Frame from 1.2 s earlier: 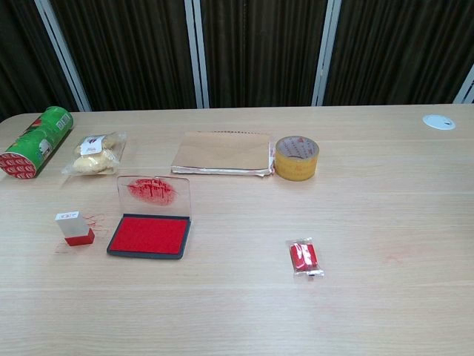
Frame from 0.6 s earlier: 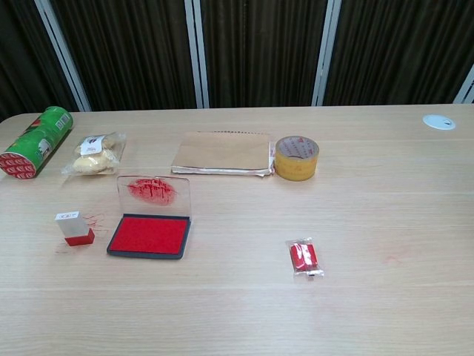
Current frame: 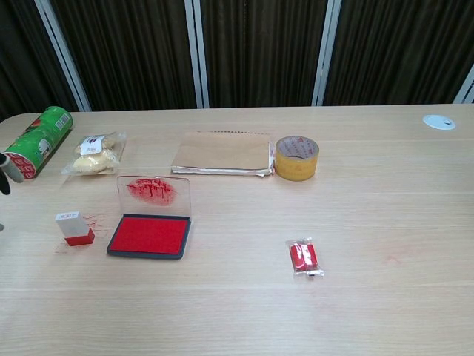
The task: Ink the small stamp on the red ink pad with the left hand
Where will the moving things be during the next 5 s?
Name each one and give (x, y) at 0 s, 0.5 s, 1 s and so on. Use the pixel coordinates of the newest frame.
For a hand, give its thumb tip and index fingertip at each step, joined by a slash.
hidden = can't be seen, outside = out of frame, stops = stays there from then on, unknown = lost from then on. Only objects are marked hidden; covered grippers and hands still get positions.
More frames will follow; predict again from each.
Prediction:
small white stamp with red base: (76, 228) (76, 228) (76, 226) (76, 227) (76, 227) (76, 228) (78, 227) (98, 214) (125, 208) (138, 221) (140, 226)
left robot hand: (2, 227)/(21, 179) (53, 225)/(64, 191) (61, 219)/(69, 202) (65, 217)/(73, 205) (72, 221)/(80, 210) (74, 222)/(81, 213) (76, 221)/(81, 211) (97, 207)/(102, 198) (124, 203)/(130, 193) (137, 217)/(143, 207) (140, 222)/(146, 211)

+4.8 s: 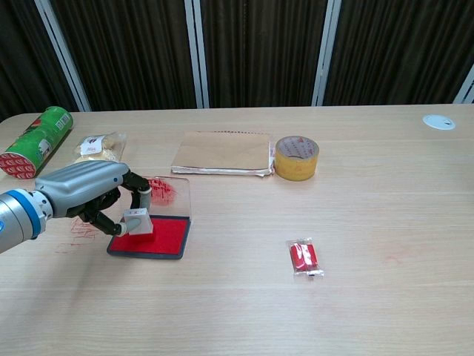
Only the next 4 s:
small white stamp with red base: (140, 225) (141, 227) (139, 229) (122, 199) (64, 215) (68, 225) (72, 227) stops
left robot hand: (139, 221)/(145, 211) (141, 225)/(147, 213) (140, 228)/(146, 215) (121, 196)/(127, 182) (64, 211)/(70, 200) (67, 221)/(73, 210) (67, 224)/(73, 214) (61, 243)/(77, 207) (15, 176)/(37, 93)

